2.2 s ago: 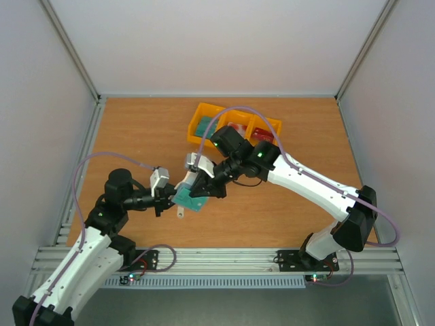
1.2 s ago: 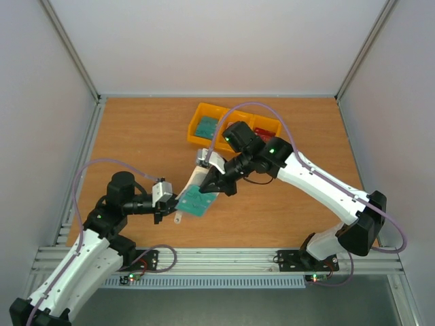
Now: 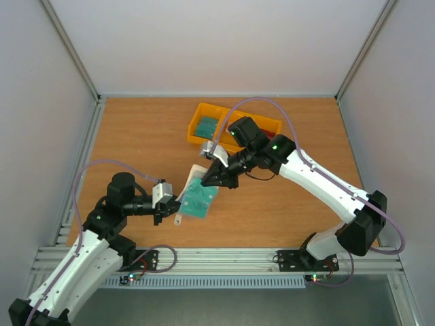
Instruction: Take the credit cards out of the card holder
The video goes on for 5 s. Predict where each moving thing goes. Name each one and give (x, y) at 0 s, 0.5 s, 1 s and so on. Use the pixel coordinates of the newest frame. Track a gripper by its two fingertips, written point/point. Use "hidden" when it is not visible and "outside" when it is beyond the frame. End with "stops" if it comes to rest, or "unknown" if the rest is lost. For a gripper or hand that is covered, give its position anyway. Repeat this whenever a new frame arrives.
card holder with clear sleeves: (197, 192) (197, 192) (196, 191) (195, 191) (194, 192) (193, 193) (192, 194) (193, 193) (196, 193) (198, 192) (197, 183)
teal credit card: (203, 190) (203, 196) (196, 204) (195, 204) (195, 206) (193, 209) (191, 207) (194, 204) (202, 200) (209, 189) (203, 180)
robot's left gripper: (188, 203)/(189, 205) (188, 204)/(189, 205) (188, 203)/(189, 204) (189, 202)/(189, 203) (188, 205)/(188, 207) (189, 207)/(189, 208) (189, 202)/(189, 203) (189, 202)/(189, 203) (189, 203)/(189, 204) (189, 203)/(189, 205) (190, 195)/(191, 196)
robot's right gripper: (203, 184)/(202, 182) (202, 186)/(202, 183) (202, 193)/(201, 186) (199, 205)/(195, 194) (201, 207)/(197, 194) (197, 213)/(193, 200) (196, 219)/(192, 212) (192, 206)/(192, 205) (203, 194)/(203, 194) (211, 184)/(211, 184) (201, 174)/(201, 173)

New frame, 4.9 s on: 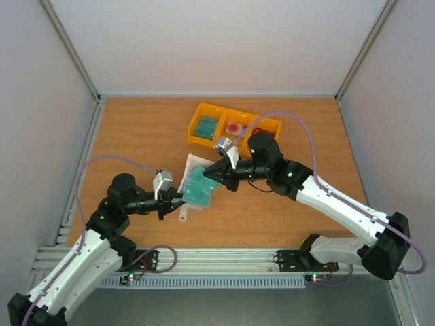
card holder with clear sleeves: (197, 183) (196, 181) (195, 181) (195, 184) (197, 186) (198, 187) (199, 187) (199, 187) (199, 188) (181, 172) (160, 168)
teal credit card: (205, 179) (197, 187) (195, 195) (195, 196) (202, 187) (209, 177) (213, 172) (219, 165) (224, 156) (219, 130) (207, 109)
robot's left gripper: (190, 196)/(191, 197) (190, 193)/(190, 193) (190, 193)/(190, 193) (190, 195)/(190, 196) (190, 198)/(191, 199) (190, 199)/(191, 200) (191, 200)/(191, 201) (191, 200)/(191, 201) (190, 201)/(191, 201) (177, 182)/(178, 182) (158, 177)/(159, 177)
robot's right gripper: (204, 175)/(204, 173) (195, 182)/(195, 178) (194, 189)/(194, 188) (198, 205)/(196, 196) (203, 188)/(203, 188) (211, 178)/(211, 176) (216, 171)/(216, 171) (220, 169)/(220, 168) (229, 155)/(229, 154) (223, 128)/(223, 128) (208, 105)/(208, 105)

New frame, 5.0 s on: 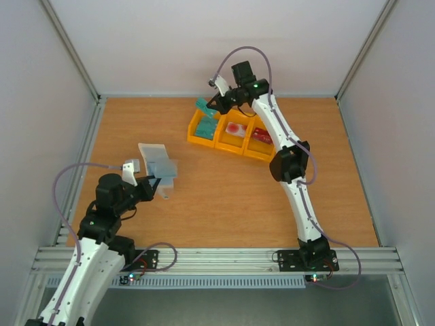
card holder with clear sleeves: (158, 168) (158, 167) (158, 167) (158, 167) (158, 167) (158, 167) (158, 167) (160, 167) (163, 167) (166, 168) (172, 170)
teal credit card: (206, 107) (206, 117) (208, 124) (211, 135) (213, 143) stops
yellow three-compartment bin: (235, 132) (235, 132) (235, 133) (240, 137) (244, 140) stops
robot's left gripper: (158, 177)/(159, 177) (158, 176)/(159, 176) (158, 176)/(159, 176) (158, 176)/(159, 176) (158, 176)/(159, 176) (158, 176)/(159, 176) (158, 176)/(159, 176) (158, 176)/(159, 176) (163, 176)/(163, 176) (167, 177)/(167, 177) (171, 178)/(172, 178)
robot's right gripper: (207, 106)/(208, 106) (207, 117)/(207, 116) (209, 122)/(209, 122) (212, 144)/(212, 144) (213, 137)/(213, 136) (213, 134)/(213, 134) (212, 135)/(212, 133) (210, 128)/(209, 120) (193, 143)/(192, 128) (169, 188)/(164, 168) (176, 162)/(176, 149)

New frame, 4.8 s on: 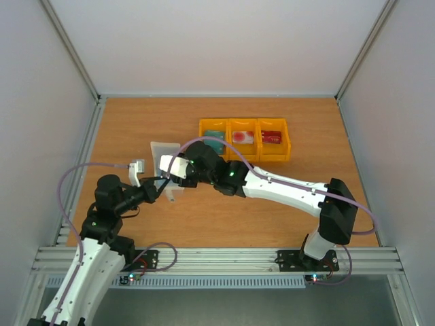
card holder with clear sleeves: (168, 168) (177, 172) (184, 179) (188, 187) (190, 189) (191, 190) (196, 173) (194, 165) (192, 160) stops
robot's left gripper: (168, 178)/(169, 178) (174, 182)/(175, 182) (178, 189)/(178, 190) (179, 201)/(179, 202) (179, 207)/(179, 208) (178, 192)/(180, 219) (169, 167)/(177, 187) (189, 169)/(191, 175) (189, 169)/(190, 173) (189, 169)/(190, 175) (189, 181)/(190, 189)
robot's right gripper: (170, 171)/(169, 159) (183, 161)/(184, 148) (189, 174)/(190, 162) (199, 191)/(196, 160) (200, 197)/(196, 182) (204, 188)/(204, 187) (214, 163)/(215, 162) (197, 166)/(197, 164) (195, 174)/(195, 172) (194, 172)/(194, 170) (199, 165)/(199, 163)

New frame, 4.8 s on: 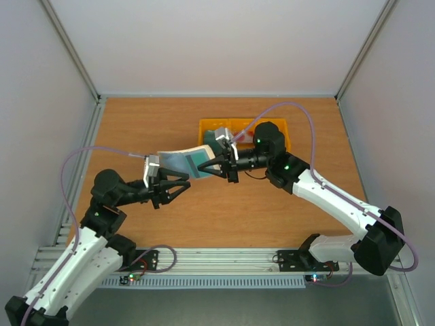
card holder with clear sleeves: (188, 162) (192, 159) (194, 159) (193, 160) (192, 160) (192, 161) (192, 161) (190, 162) (187, 161) (186, 159) (196, 168)
robot's left gripper: (188, 176)/(189, 184) (191, 174)/(192, 185) (188, 165)/(189, 169) (188, 166)/(190, 172) (180, 168)/(188, 177) (187, 176)/(189, 190) (189, 162)/(191, 169) (188, 163)/(190, 169) (186, 164)/(187, 168) (187, 163)/(189, 172) (183, 174)/(188, 197)
robot's right gripper: (198, 169)/(198, 167) (200, 162)/(200, 160) (199, 168)/(199, 167) (197, 168)/(197, 166) (201, 163)/(201, 162) (214, 150)/(215, 149) (201, 167)/(201, 165) (197, 171)/(196, 169) (195, 168)/(195, 166) (191, 160)/(190, 158) (207, 160)/(206, 159)

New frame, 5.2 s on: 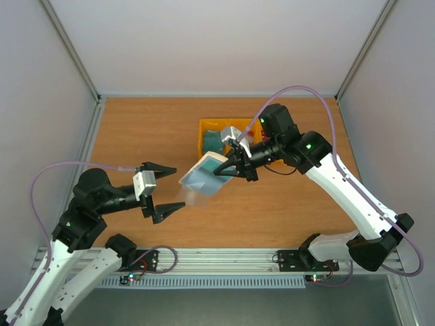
card holder with clear sleeves: (206, 176) (204, 178) (200, 178) (197, 178) (192, 180) (192, 178) (191, 180) (192, 183) (192, 186) (191, 190) (190, 192)
robot's left gripper: (176, 170)/(185, 203) (192, 180)/(195, 197) (194, 189)/(194, 190) (187, 186)/(187, 186) (186, 188)/(186, 189) (186, 188)/(187, 189) (185, 187)/(186, 188) (187, 185)/(188, 186) (188, 195)/(188, 196) stops
robot's right gripper: (215, 172)/(214, 171) (208, 180)/(207, 179) (208, 185)/(203, 171) (224, 163)/(226, 143) (198, 180)/(198, 165) (200, 179)/(200, 162) (196, 195)/(193, 180) (195, 193)/(194, 184) (195, 191)/(193, 184) (194, 199)/(193, 194) (194, 203)/(192, 195)

